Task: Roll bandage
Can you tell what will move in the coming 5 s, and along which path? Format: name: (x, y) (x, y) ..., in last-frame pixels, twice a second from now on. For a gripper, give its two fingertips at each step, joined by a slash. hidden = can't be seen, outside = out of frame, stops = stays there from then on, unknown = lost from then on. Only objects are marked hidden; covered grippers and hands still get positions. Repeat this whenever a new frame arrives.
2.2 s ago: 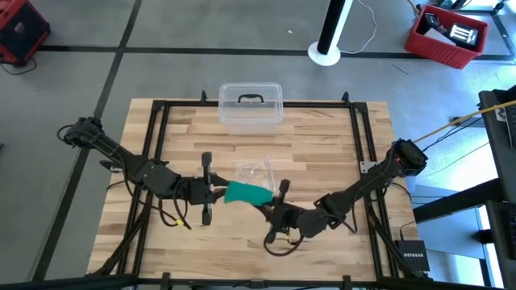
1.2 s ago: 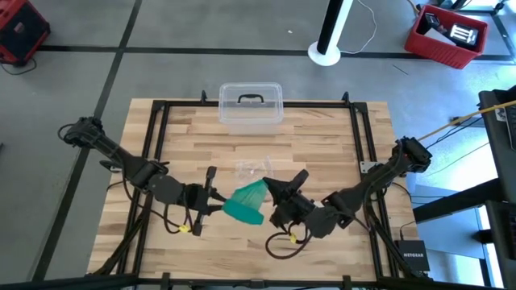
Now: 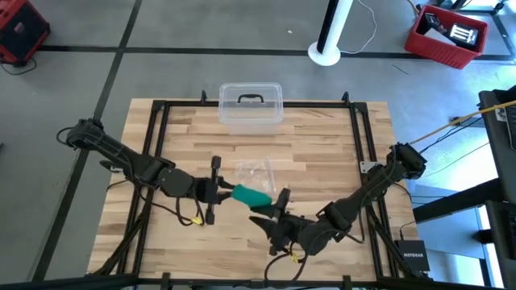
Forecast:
green bandage: (252, 197) (253, 194) (246, 201) (250, 195) (259, 194) (260, 194) (261, 193) (262, 193) (260, 192) (258, 192) (255, 196)
robot's left gripper: (244, 190)/(244, 191) (245, 190)/(245, 191) (244, 191)/(244, 191) (243, 191)/(243, 192) (251, 188)/(252, 189) (253, 189)/(253, 190) (253, 188)/(253, 189) (254, 188)/(254, 189) (244, 182)/(244, 183) (242, 171)/(242, 172) (243, 183)/(243, 184)
robot's right gripper: (250, 216)/(251, 208) (249, 219)/(251, 206) (252, 231)/(252, 216) (276, 216)/(279, 203) (263, 209)/(265, 196) (262, 198)/(265, 185) (263, 199)/(266, 185) (259, 205)/(259, 197) (268, 207)/(269, 207) (272, 229)/(272, 229) (260, 215)/(260, 215)

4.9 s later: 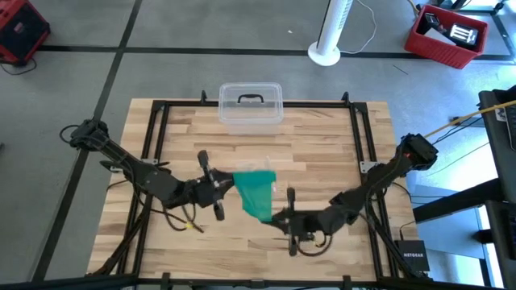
green bandage: (256, 192) (253, 206) (252, 207) (252, 203) (250, 204) (250, 204) (252, 202) (254, 201) (255, 197) (254, 204) (253, 211)
robot's left gripper: (243, 175)/(244, 176) (241, 213)/(241, 214) (243, 204)/(243, 205) (245, 196)/(245, 197) (245, 194)/(245, 195) (245, 194)/(245, 195) (246, 193)/(246, 194) (243, 184)/(243, 185) (243, 181)/(243, 182) (245, 203)/(245, 204) (240, 217)/(240, 218)
robot's right gripper: (261, 223)/(261, 223) (260, 185)/(261, 185) (258, 193)/(259, 188) (259, 212)/(261, 198) (259, 213)/(261, 200) (258, 224)/(258, 213) (251, 213)/(252, 203) (266, 224)/(266, 223) (265, 229)/(265, 229) (258, 205)/(258, 205) (270, 184)/(270, 184)

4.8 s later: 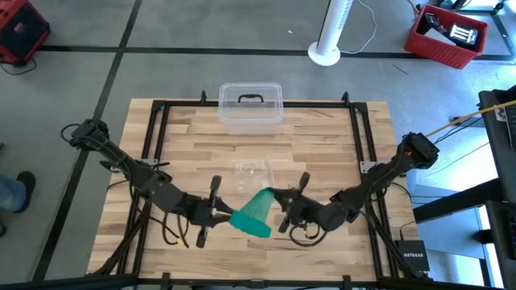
green bandage: (252, 216) (253, 204) (258, 207) (263, 210) (264, 214) (263, 220) stops
robot's left gripper: (240, 219)/(240, 220) (244, 199)/(244, 200) (248, 191)/(248, 192) (254, 202)/(254, 203) (262, 216)/(262, 216) (257, 218)/(257, 218) (246, 220)/(245, 226) (259, 203)/(259, 207) (253, 222)/(253, 226) (249, 218)/(249, 222) (258, 212)/(258, 216)
robot's right gripper: (267, 188)/(267, 188) (264, 203)/(264, 203) (258, 213)/(258, 213) (260, 214)/(260, 208) (262, 228)/(262, 220) stops

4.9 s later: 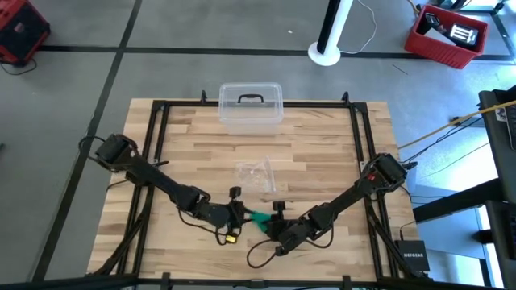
robot's left gripper: (254, 215)/(253, 219) (255, 220)/(255, 224) (256, 214)/(256, 219) (256, 214)/(256, 218) (256, 214)/(256, 218) (249, 220)/(249, 225) (257, 218)/(257, 222) (258, 209)/(259, 213) (258, 204)/(258, 208) (257, 206)/(258, 210) (257, 215)/(257, 219)
robot's right gripper: (262, 229)/(262, 223) (262, 229)/(262, 222) (270, 238)/(269, 227) (276, 239)/(274, 226) (266, 224)/(265, 212) (266, 224)/(266, 213) (266, 224)/(266, 213) (266, 226)/(266, 212) (267, 225)/(267, 210) (267, 215)/(267, 211) (265, 219)/(266, 213)

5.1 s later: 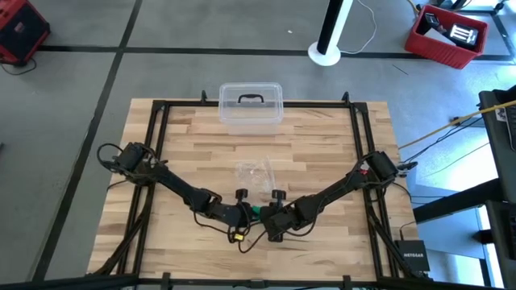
clear plastic bag: (255, 175) (255, 175) (255, 175) (255, 175) (255, 175) (238, 180) (235, 182) (233, 184) (232, 185) (235, 188) (235, 188)
robot's left gripper: (258, 212)/(258, 216) (257, 208)/(257, 212) (257, 207)/(257, 212) (255, 213)/(254, 217) (250, 185)/(251, 189) (228, 186)/(228, 190) (229, 190)/(229, 194) (226, 184)/(228, 188) (226, 187)/(227, 190) (228, 191)/(229, 194) (228, 192)/(230, 196)
robot's right gripper: (265, 219)/(266, 214) (268, 229)/(269, 214) (265, 228)/(268, 213) (280, 226)/(282, 211) (287, 189)/(288, 176) (267, 199)/(269, 185) (260, 185)/(256, 173) (255, 181)/(249, 172) (248, 188)/(243, 181) (258, 178)/(255, 170) (249, 188)/(245, 180)

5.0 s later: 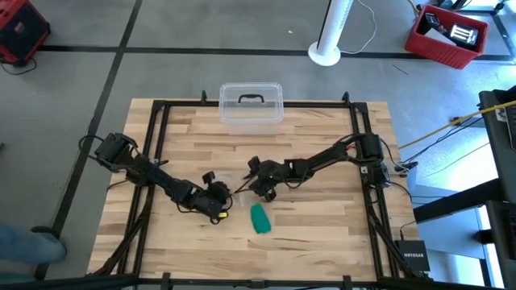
clear plastic bag: (235, 188) (235, 188) (237, 193) (237, 198) (231, 205) (225, 211) (219, 205) (211, 196) (210, 196) (209, 193) (206, 193)
robot's left gripper: (228, 192)/(230, 196) (228, 192)/(229, 195) (226, 194)/(227, 198) (232, 204)/(233, 208) (217, 190)/(218, 193) (226, 209)/(227, 213) (215, 199)/(218, 207) (221, 205)/(222, 214) (219, 216)/(220, 226) (207, 210)/(209, 218) (201, 216)/(203, 225)
robot's right gripper: (249, 188)/(245, 180) (245, 189)/(243, 184) (239, 193)/(236, 182) (245, 186)/(243, 173) (246, 209)/(242, 196) (240, 200)/(239, 187) (241, 206)/(240, 193) (233, 194)/(233, 181) (221, 184)/(222, 172) (226, 203)/(226, 191) (224, 204)/(225, 192)

